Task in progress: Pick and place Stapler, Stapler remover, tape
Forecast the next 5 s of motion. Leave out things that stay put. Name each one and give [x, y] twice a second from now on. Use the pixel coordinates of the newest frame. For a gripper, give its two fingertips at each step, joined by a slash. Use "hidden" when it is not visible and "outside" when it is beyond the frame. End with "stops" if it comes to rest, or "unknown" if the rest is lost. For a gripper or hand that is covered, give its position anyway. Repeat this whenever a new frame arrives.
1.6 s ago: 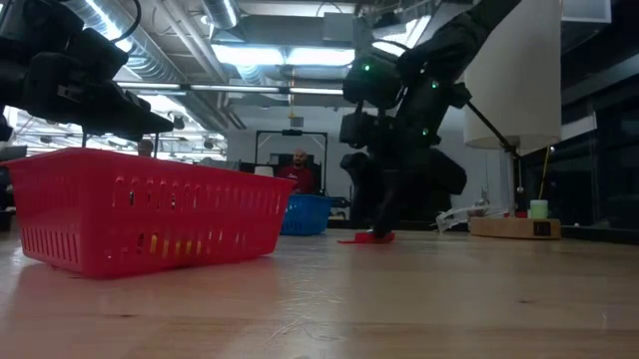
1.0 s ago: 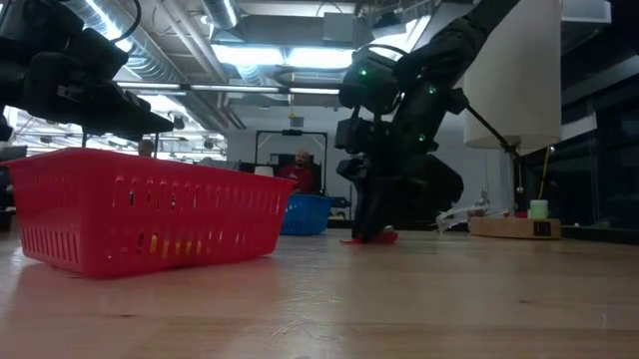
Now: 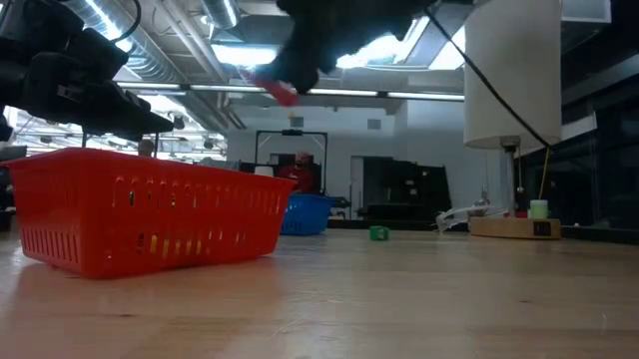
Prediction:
red staple remover: [273, 88] [234, 69] [203, 54] hidden hidden hidden hidden hidden hidden hidden hidden
green tape dispenser: [379, 233] [379, 233] [379, 233] [379, 233] [379, 233] [379, 233] [379, 233] [379, 233] [379, 233] [384, 234] [394, 236]
robot's right gripper: [259, 82]/[258, 85] outside/[210, 5] [174, 61]/[179, 68] [144, 116]/[161, 135] [141, 65]/[178, 119] [257, 73]/[268, 102] [334, 165]/[328, 165] [372, 208]/[347, 190] [393, 224]/[362, 210] [396, 243]/[366, 229] [418, 239]/[387, 239]

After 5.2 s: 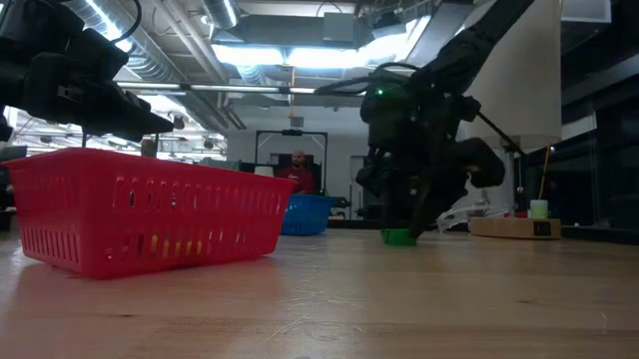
green tape dispenser: [398, 237] [389, 228] [340, 178] [277, 96] [210, 68] [153, 109] [138, 126] hidden hidden hidden hidden
robot's right gripper: [410, 237]/[385, 237] [400, 247]/[391, 246] [340, 189]/[335, 189] [270, 92]/[267, 93] [204, 64]/[206, 71] [132, 116]/[139, 125] [124, 106]/[134, 128] [117, 40]/[131, 75] [337, 54]/[320, 99] [496, 32]/[449, 61] [530, 19]/[487, 46]

